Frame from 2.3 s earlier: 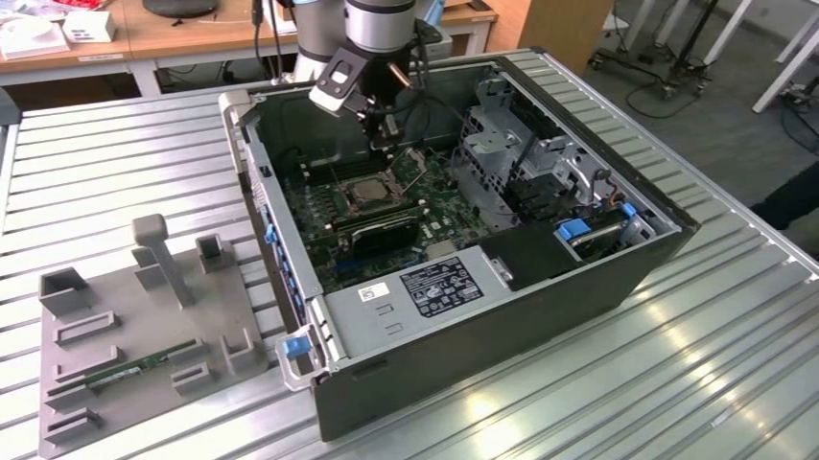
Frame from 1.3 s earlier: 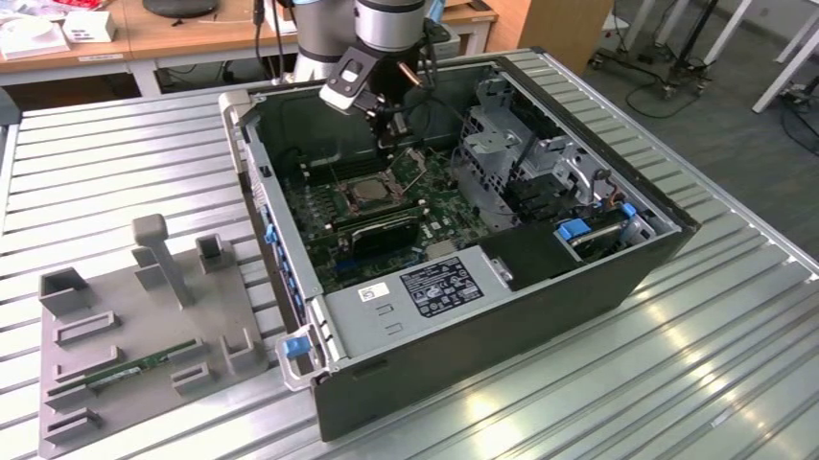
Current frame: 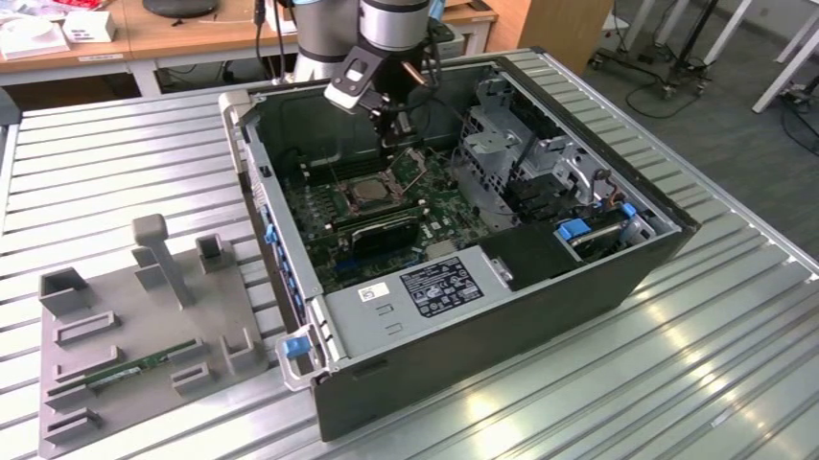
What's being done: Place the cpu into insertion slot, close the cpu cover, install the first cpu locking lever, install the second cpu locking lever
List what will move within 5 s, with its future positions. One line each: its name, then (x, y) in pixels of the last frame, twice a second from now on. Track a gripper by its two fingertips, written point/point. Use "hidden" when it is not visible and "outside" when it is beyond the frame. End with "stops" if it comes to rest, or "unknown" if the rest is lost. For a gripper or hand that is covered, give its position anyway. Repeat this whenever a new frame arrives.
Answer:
gripper: (386, 158)/(386, 158) (388, 158)/(387, 157) (390, 157)/(390, 157) (392, 157)/(392, 156) (395, 156)/(395, 156) (397, 155)/(397, 155) (399, 155)/(399, 155) stops

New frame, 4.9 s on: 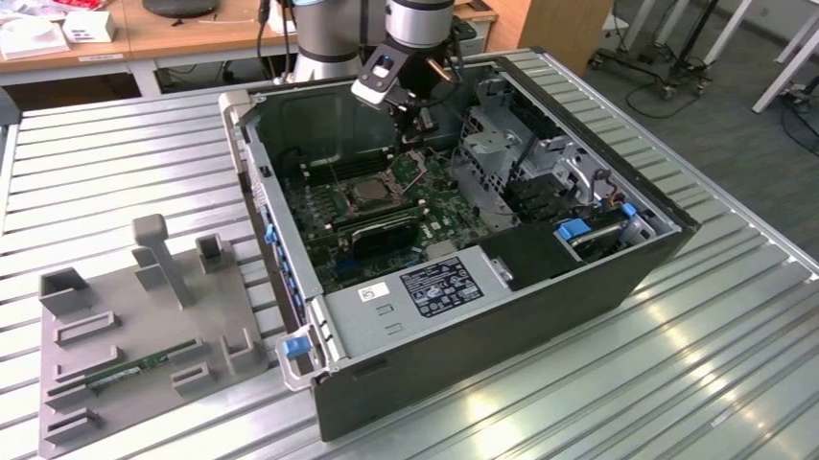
gripper: (405, 154)/(405, 153) (406, 153)/(406, 153) (407, 153)/(407, 153) (409, 152)/(409, 152) (412, 152)/(412, 151) (416, 151)/(416, 151) (421, 150)/(421, 149) (425, 149)/(425, 149) (429, 148)/(429, 148) stops

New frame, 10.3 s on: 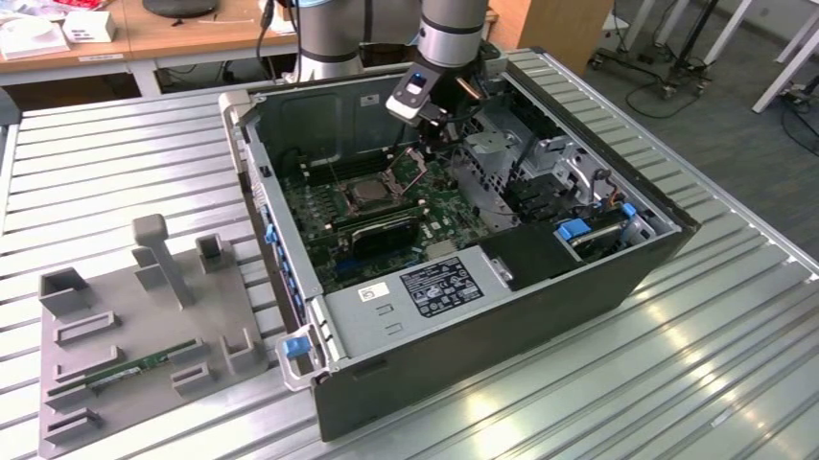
gripper: (427, 162)/(427, 162) (426, 162)/(426, 162) (425, 162)/(425, 162) (425, 163)/(425, 162) (423, 163)/(423, 163) (423, 163)/(423, 163) (422, 163)/(421, 163) (418, 164)/(417, 164) (412, 166)/(412, 165) (407, 167)/(407, 167) (405, 168)/(405, 167)

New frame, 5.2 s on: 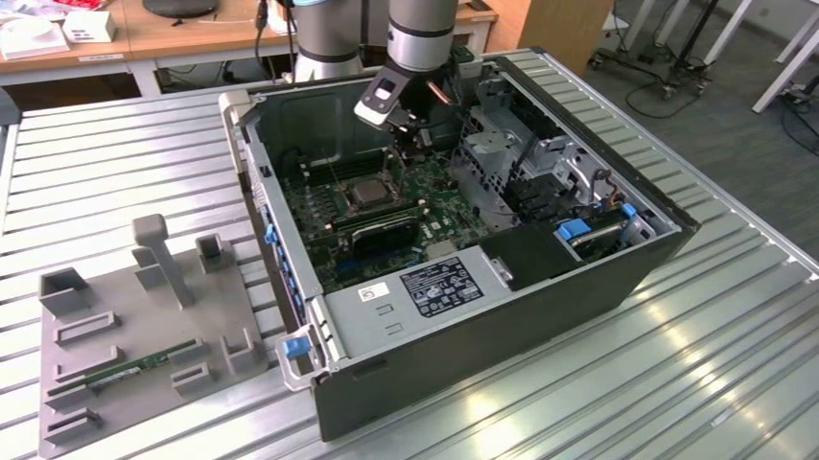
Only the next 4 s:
metal CPU socket cover: (392, 167) (391, 168) (390, 169) (388, 169) (381, 177) (370, 192) stops

